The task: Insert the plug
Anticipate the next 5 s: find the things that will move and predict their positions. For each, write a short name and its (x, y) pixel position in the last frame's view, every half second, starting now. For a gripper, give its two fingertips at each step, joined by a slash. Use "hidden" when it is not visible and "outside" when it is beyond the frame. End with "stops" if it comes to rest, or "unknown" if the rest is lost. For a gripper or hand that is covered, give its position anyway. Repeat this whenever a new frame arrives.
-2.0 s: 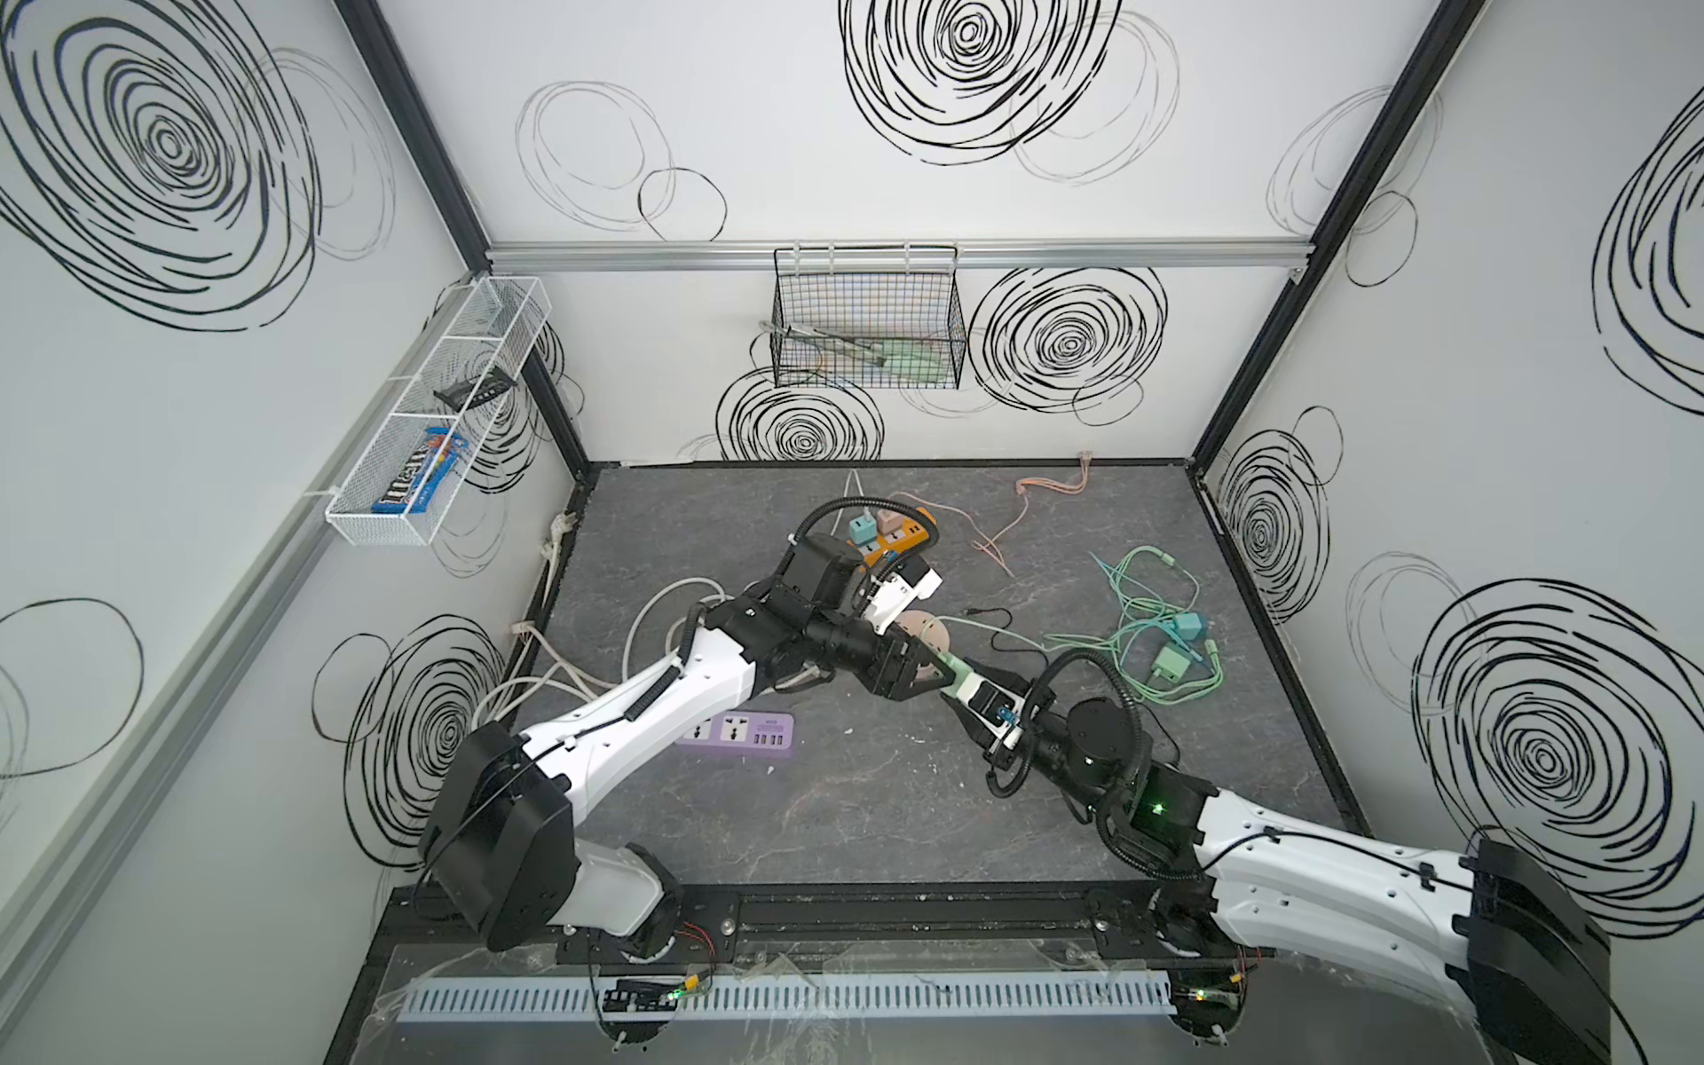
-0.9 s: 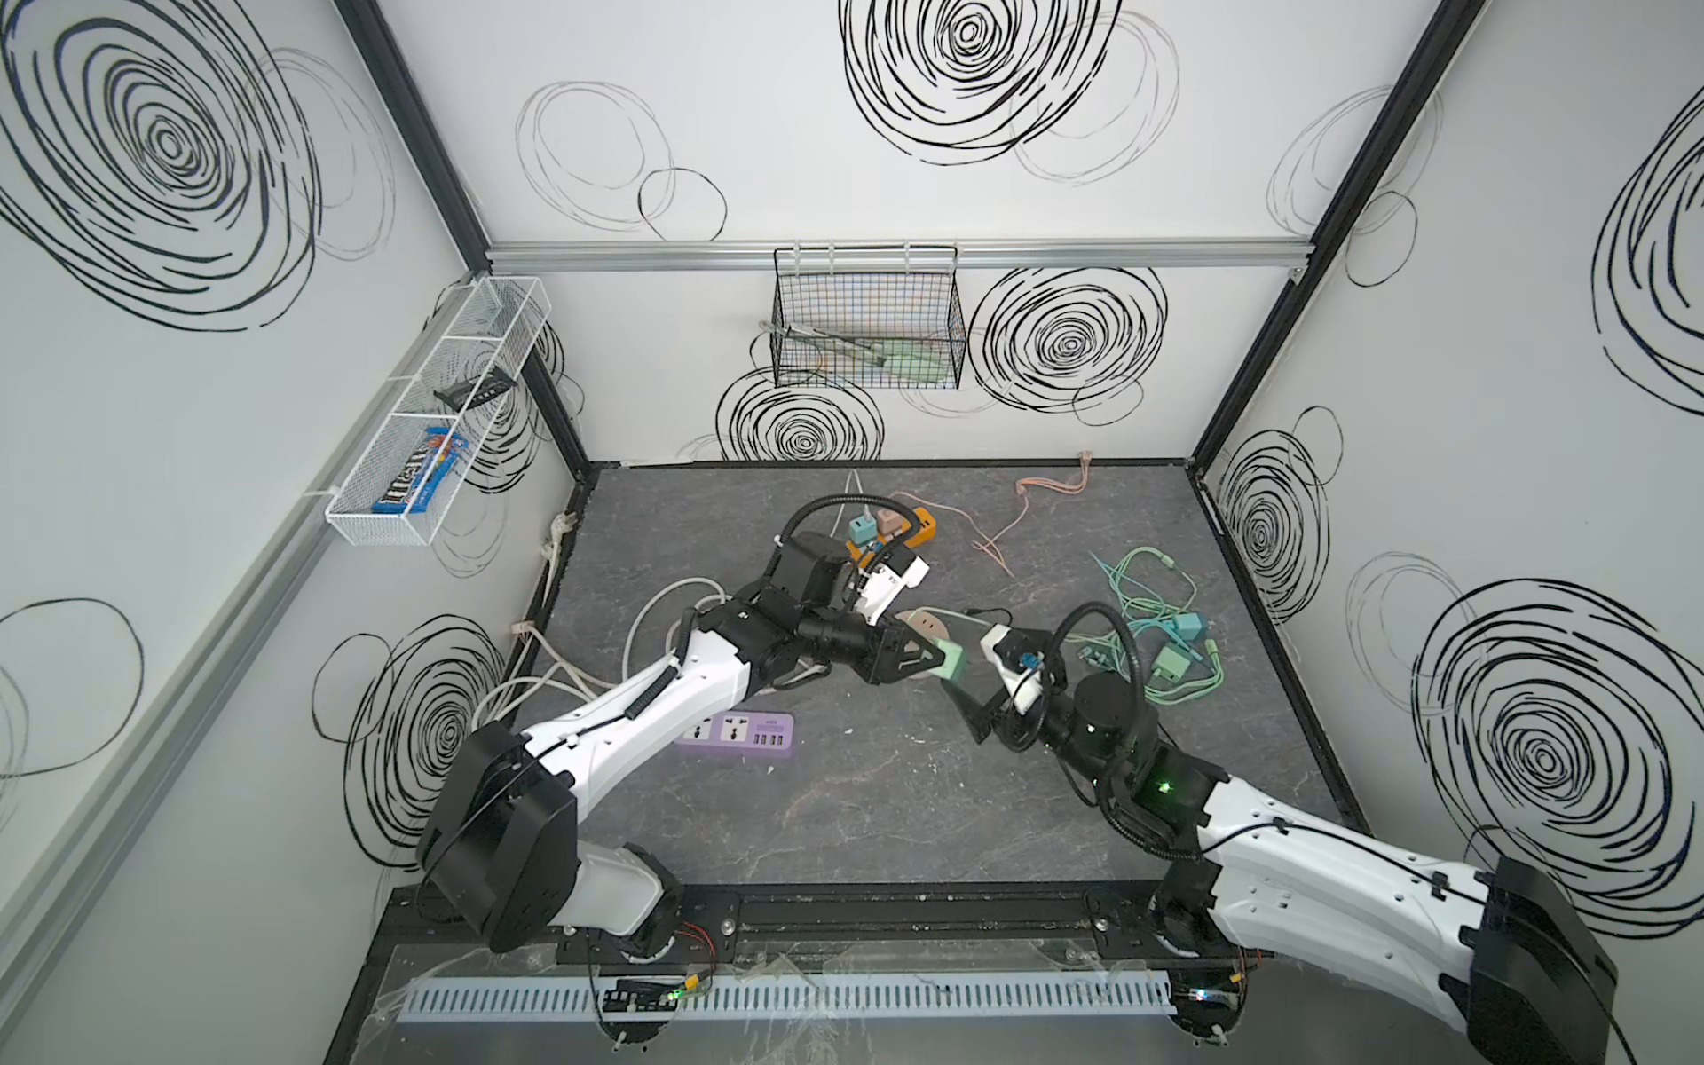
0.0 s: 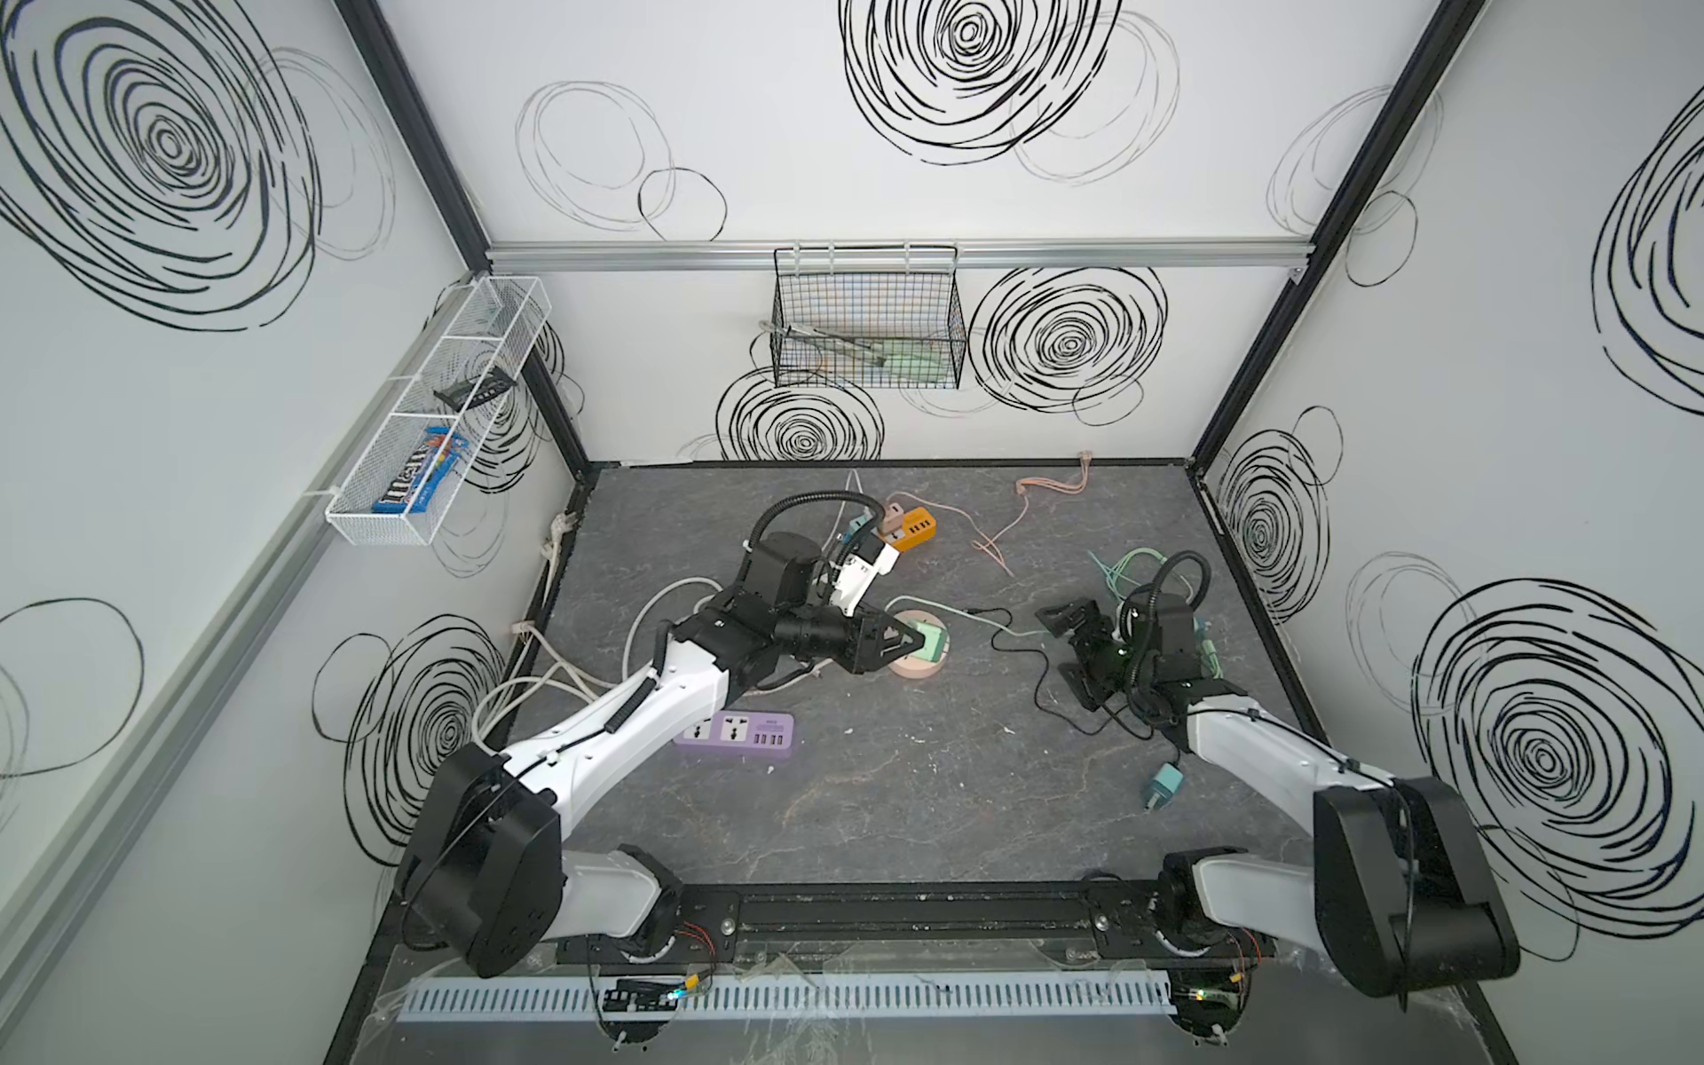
light green plug with cable: (929, 642) (924, 652) (983, 607) (980, 596) (888, 537) (817, 525) (815, 528) (817, 531) (817, 536) (818, 544) (825, 551)
left gripper: (919, 650)/(921, 634) (921, 660)/(924, 644) (972, 618)/(977, 602) (972, 607)/(975, 591) (883, 555)/(886, 537) (814, 538)/(817, 522) (812, 541)/(815, 525) (814, 545)/(815, 529) (815, 550)/(815, 534) stops
right gripper: (1060, 668)/(1041, 615) (1065, 607)/(1057, 591) (1153, 479)/(1153, 426) (1180, 426)/(1174, 370) (1056, 491)/(1050, 473) (1081, 618)/(1072, 595) (1072, 685)/(1071, 666) (1069, 705)/(1072, 684) (1070, 706)/(1075, 685) (1101, 680)/(1106, 665) (1110, 623)/(1115, 609)

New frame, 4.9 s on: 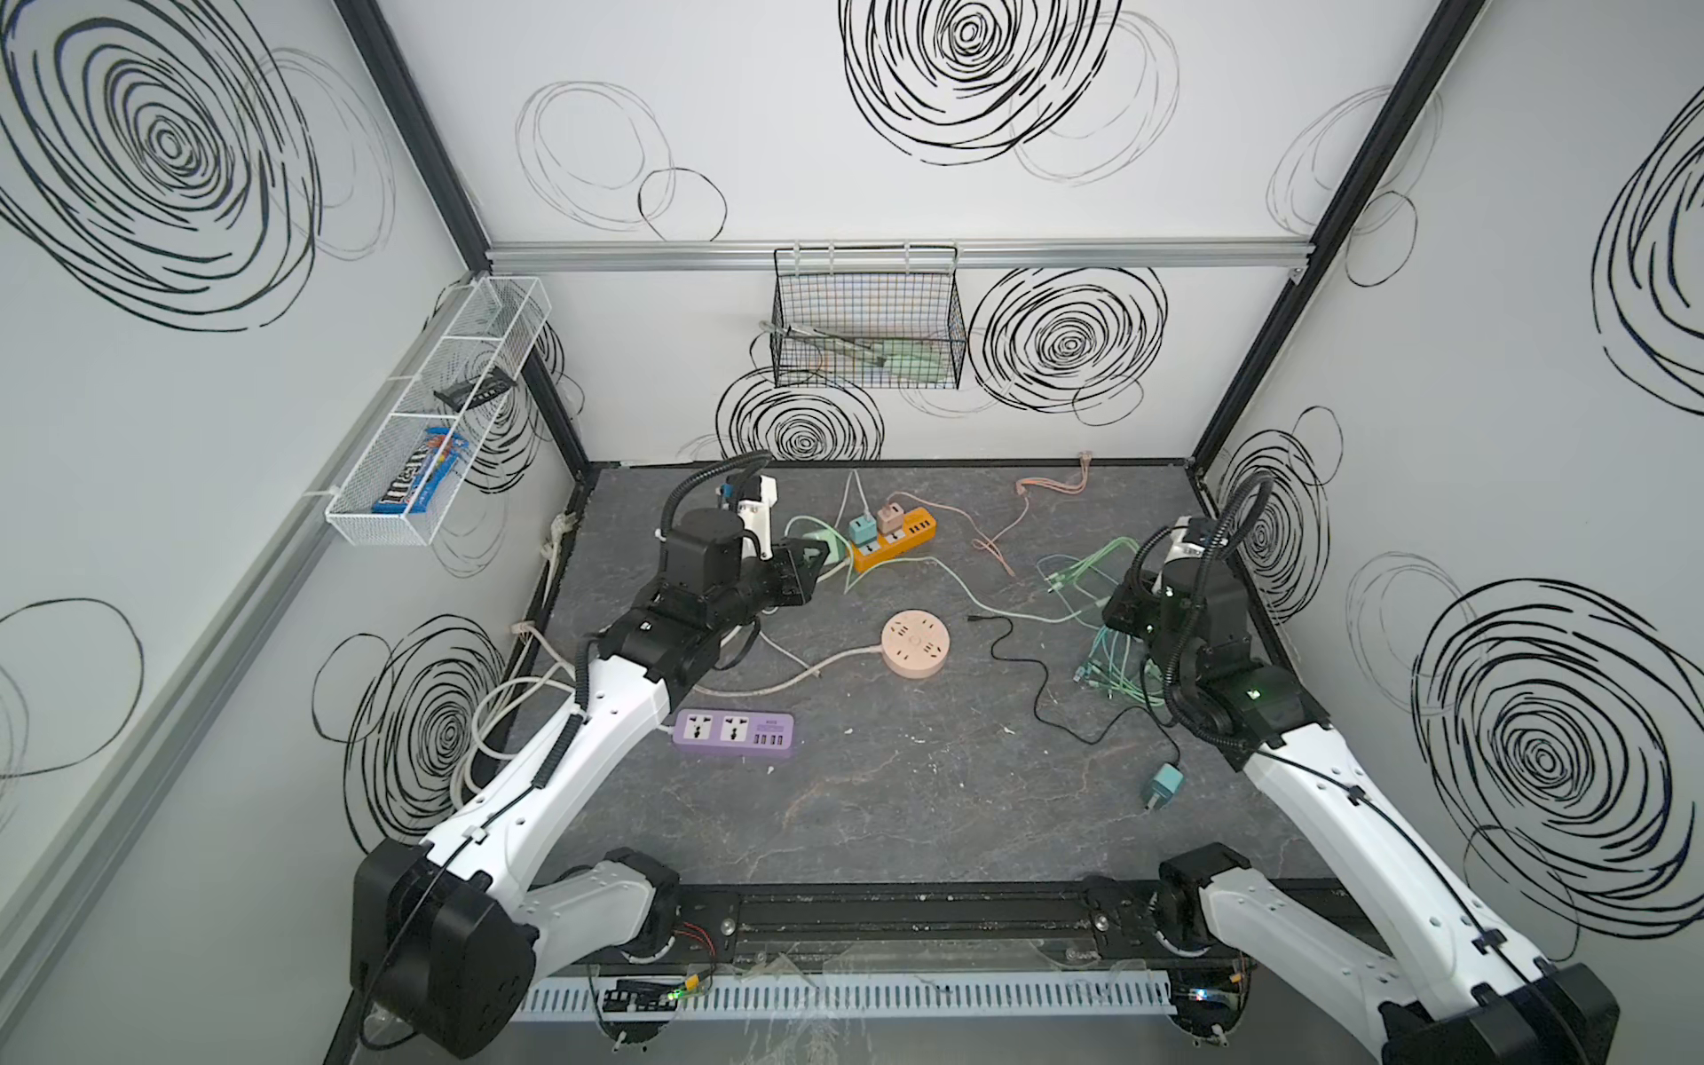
light green plug with cable: (825, 551) (825, 551) (797, 550) (704, 542) (634, 549) (649, 563) (759, 578) (845, 586) (884, 606) hidden hidden
left gripper: (823, 559)/(823, 543) (823, 559)/(823, 543) (797, 559)/(795, 542) (715, 552)/(706, 534) (648, 557)/(632, 541) (662, 571)/(646, 555) (767, 586)/(757, 570) (847, 596)/(850, 580) (880, 617)/(890, 601) (889, 628)/(901, 613) (896, 631)/(909, 617)
right gripper: (1108, 620)/(1113, 607) (1126, 636)/(1132, 620) (1100, 635)/(1103, 619) (966, 544)/(960, 528) (795, 506)/(786, 489) (790, 586)/(769, 554) (941, 598)/(913, 555) (1004, 629)/(987, 576) (1025, 639)/(1014, 583) stops

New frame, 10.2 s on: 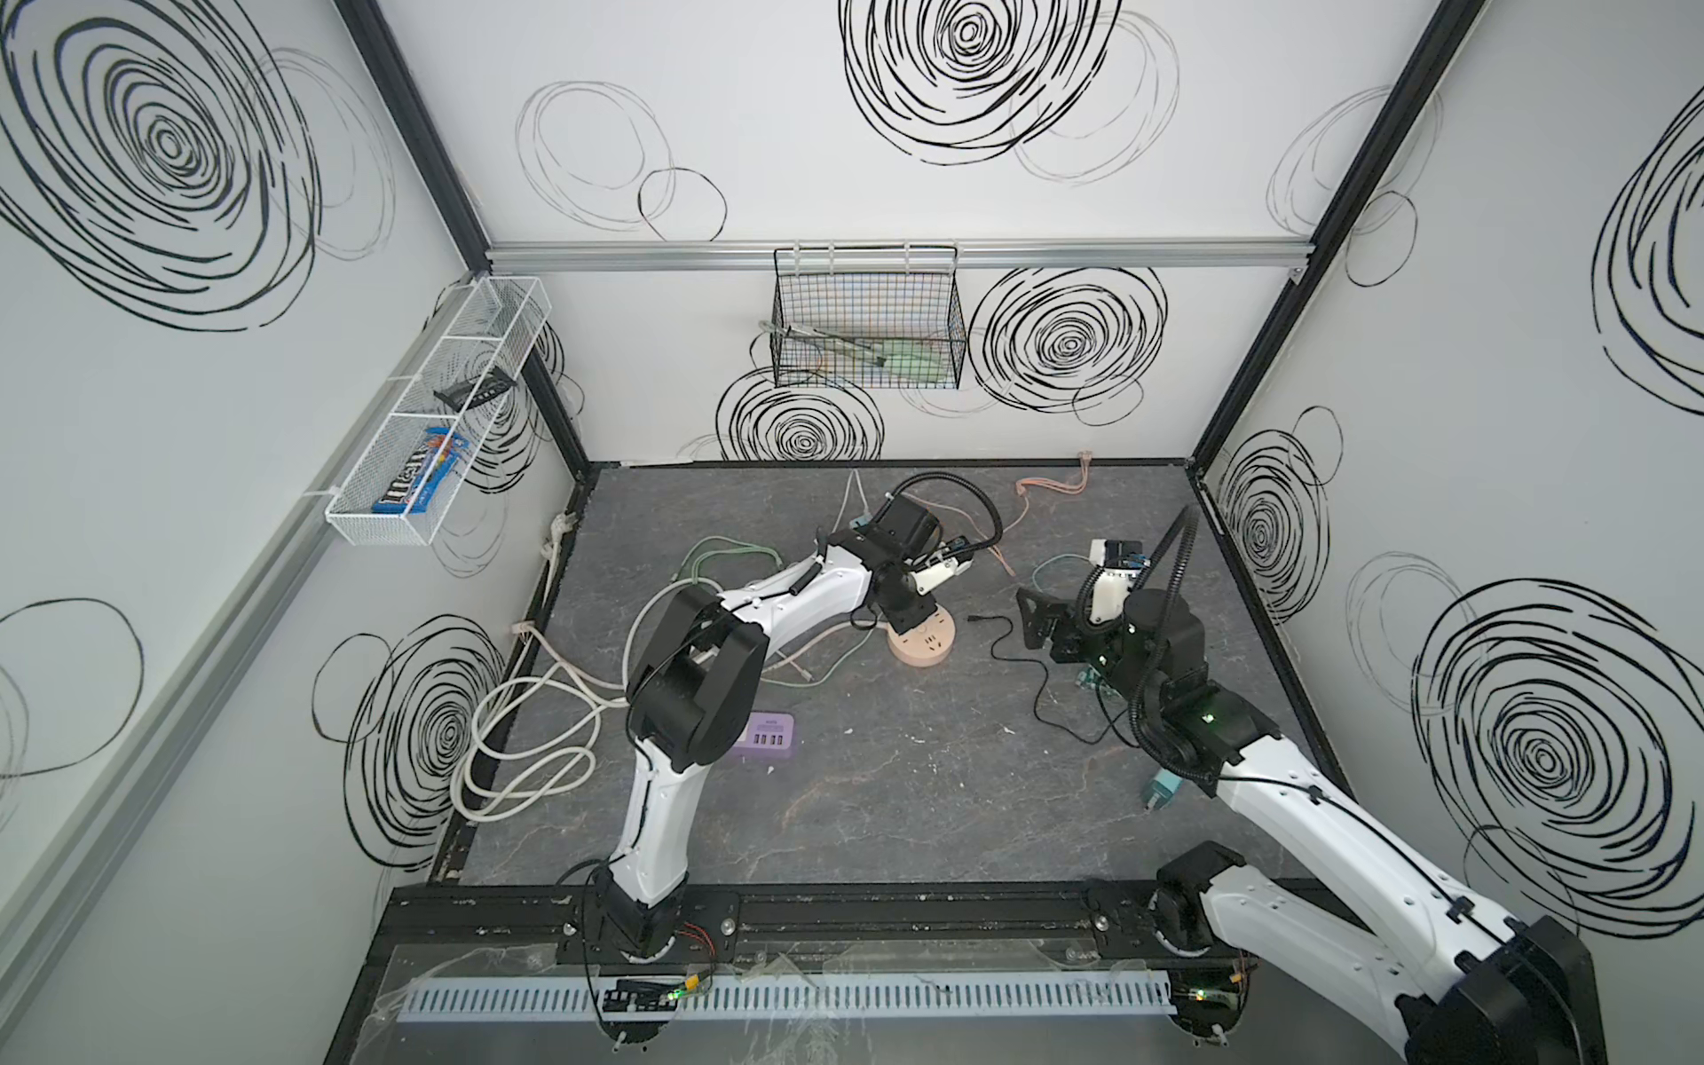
light green plug with cable: hidden hidden hidden hidden hidden hidden (1139, 651) (1095, 628) (1072, 627) (1058, 637) (1038, 650)
teal plug with teal cable: hidden hidden hidden hidden hidden hidden (1143, 607) (1114, 615) stops
left gripper: (911, 628)/(926, 615) (903, 623)/(924, 610) (885, 622)/(906, 600) (850, 597)/(858, 561) (824, 583)/(820, 542) (815, 584)/(808, 541) (827, 591)/(825, 548) (862, 611)/(871, 566) (934, 627)/(960, 581) (1002, 622)/(1040, 579) (1005, 568)/(1033, 536)
right gripper: (1030, 642)/(1020, 588) (1035, 643)/(1025, 590) (1053, 645)/(1044, 594) (1108, 659)/(1096, 614) (1114, 670)/(1099, 627) (1117, 642)/(1110, 606) (1137, 540)/(1148, 501) (1149, 479)/(1150, 421) (1110, 462)/(1105, 421) (1062, 468)/(1056, 452) (1062, 488)/(1058, 465)

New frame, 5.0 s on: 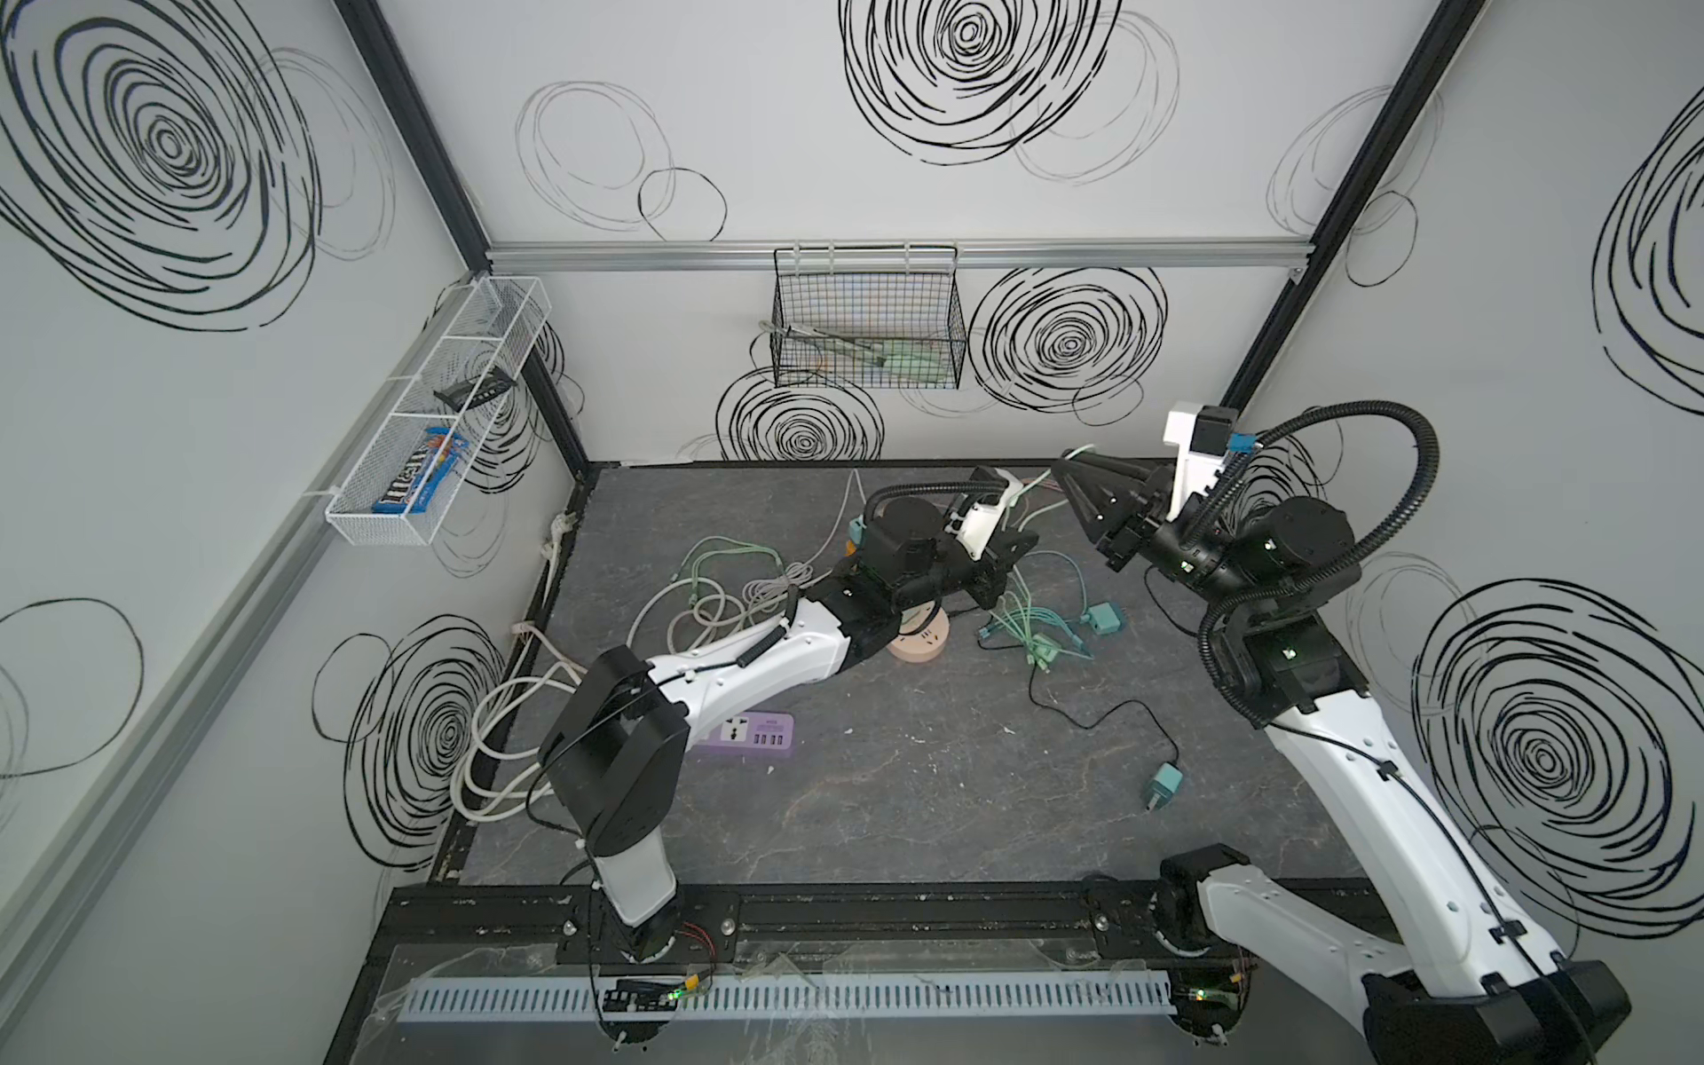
light green plug with cable: (1041, 650) (1001, 658) (999, 655) (1057, 602) (1049, 615) (1047, 648) (1049, 660) (1040, 667) (982, 710) (963, 727) hidden
left gripper: (1006, 572)/(1036, 538) (991, 534)/(1005, 522) (998, 538)/(1011, 527) (1022, 540)/(1036, 527) (1006, 535)/(1014, 522) (1007, 591)/(1022, 566) (958, 613)/(987, 573) (925, 650)/(957, 611) (881, 657)/(900, 612) (842, 634)/(850, 586) (836, 635)/(840, 589)
right gripper: (1062, 477)/(1060, 458) (1042, 615)/(1026, 562) (1017, 660)/(1004, 620) (1073, 607)/(1073, 551) (1062, 626)/(1068, 567) (1076, 658)/(1072, 595) (1082, 662)/(1075, 600) (1077, 666)/(1061, 607) (989, 704)/(993, 691) (918, 712)/(944, 731) (930, 703)/(954, 735)

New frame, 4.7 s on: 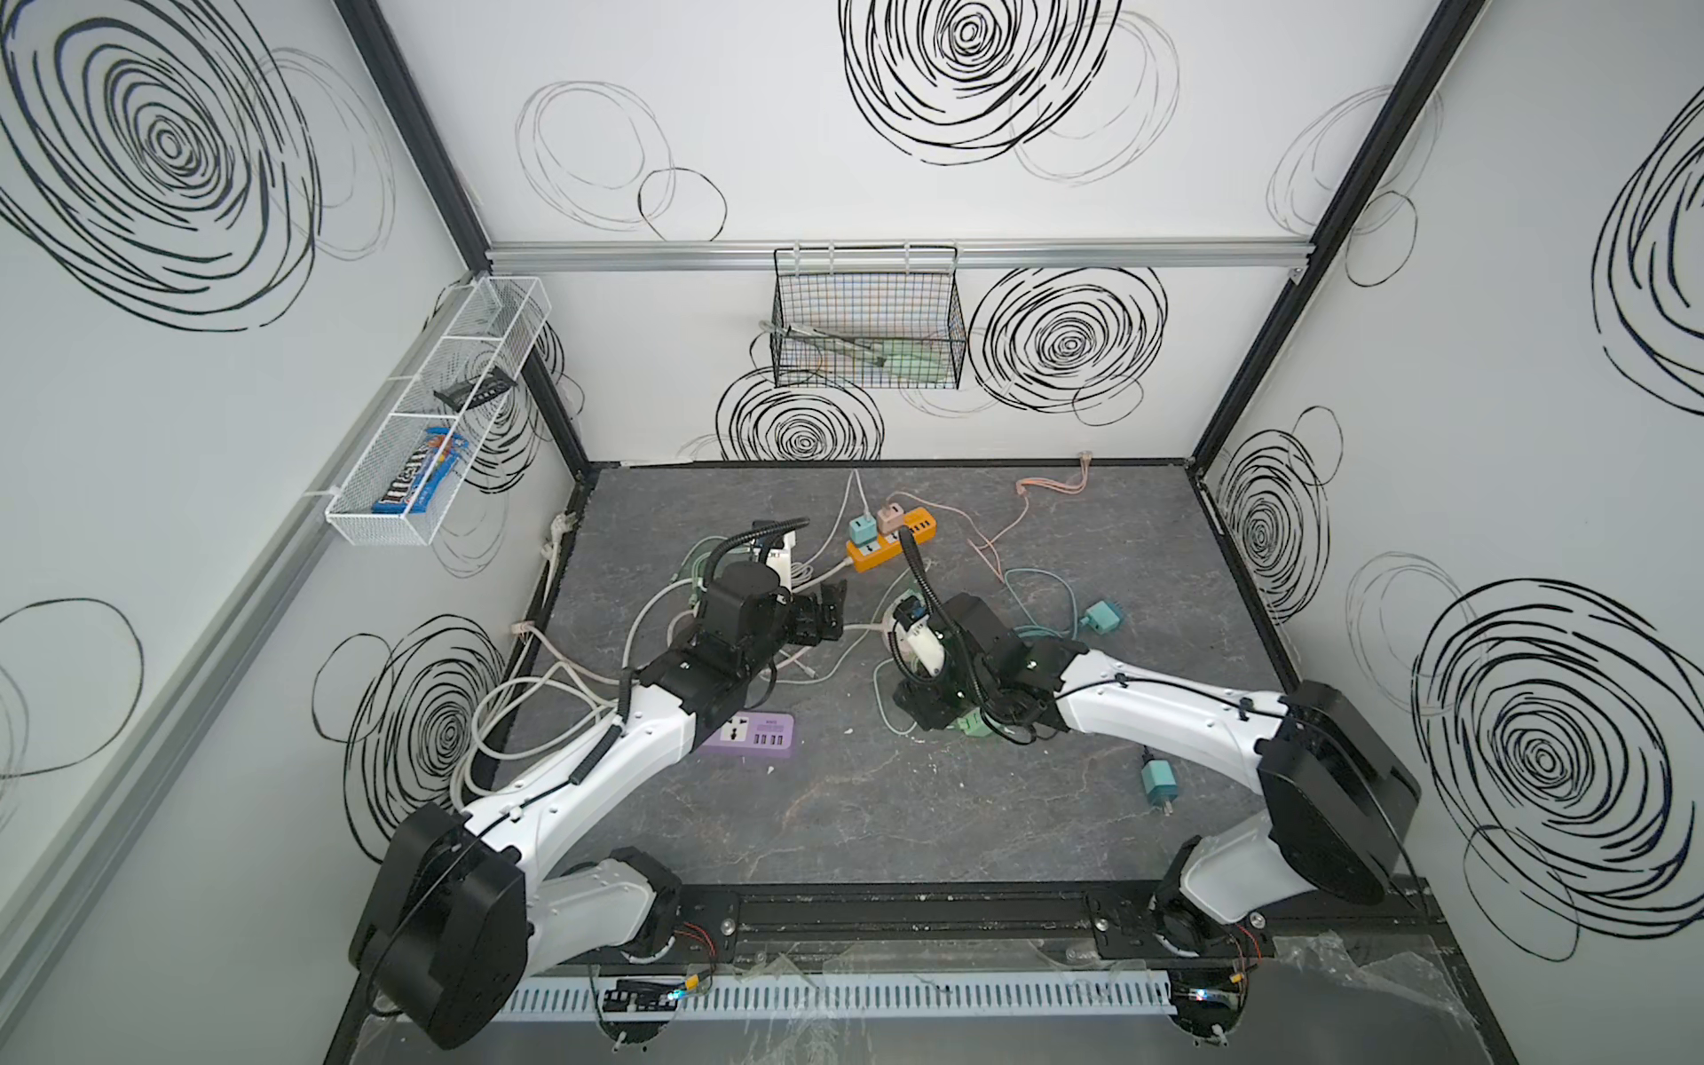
light green plug with cable: (972, 722) hidden hidden hidden hidden hidden (921, 748) (931, 699) (945, 684) (941, 680) (934, 671)
left gripper: (836, 634)/(841, 586) (836, 636)/(839, 591) (837, 636)/(840, 591) (839, 636)/(841, 591) (839, 636)/(841, 591) (839, 636)/(842, 591) (841, 636)/(848, 591) (872, 673)/(898, 634) (898, 697)/(928, 670) (919, 691)/(934, 669) (921, 674)/(929, 658)
right gripper: (903, 703)/(932, 727) (948, 703)/(969, 740) (942, 735)/(963, 767) (935, 766)/(957, 793) (924, 784)/(950, 817) (911, 787)/(939, 815) (915, 770)/(936, 765) (930, 721)/(949, 705) (939, 704)/(960, 686) (933, 696)/(954, 675) (929, 690)/(950, 668)

